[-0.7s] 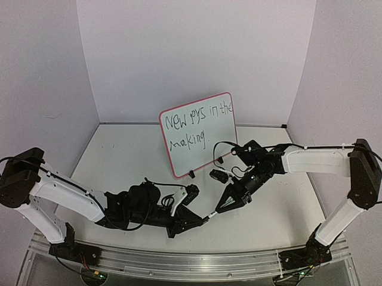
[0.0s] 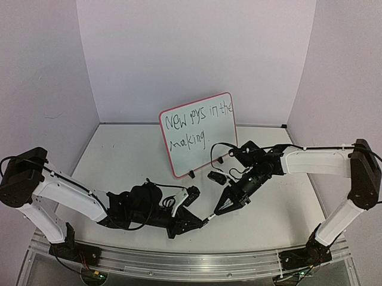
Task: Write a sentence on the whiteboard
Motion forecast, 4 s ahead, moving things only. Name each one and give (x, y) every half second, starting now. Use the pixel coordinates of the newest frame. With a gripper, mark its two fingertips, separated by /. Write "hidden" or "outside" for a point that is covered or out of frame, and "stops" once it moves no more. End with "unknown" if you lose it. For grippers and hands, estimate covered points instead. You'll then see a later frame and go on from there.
white marker pen: (218, 212) (218, 212) (217, 212) (223, 204) (232, 192) (238, 184) (235, 189) stops
black marker cap: (205, 222) (205, 223) (205, 223) (211, 212) (219, 197) (225, 184) stops
left gripper: (204, 225)/(203, 222) (204, 225)/(203, 222) (204, 226)/(203, 222) (187, 210)/(188, 206) (166, 188)/(168, 184) (144, 169)/(148, 165) (124, 162)/(125, 157) (100, 152)/(97, 146) (99, 165)/(96, 158)
right gripper: (217, 215)/(214, 212) (216, 215)/(214, 212) (216, 216)/(214, 213) (224, 205)/(220, 202) (236, 191)/(229, 188) (247, 180)/(238, 176) (261, 174)/(252, 170) (289, 162)/(285, 154) (293, 174)/(289, 170)

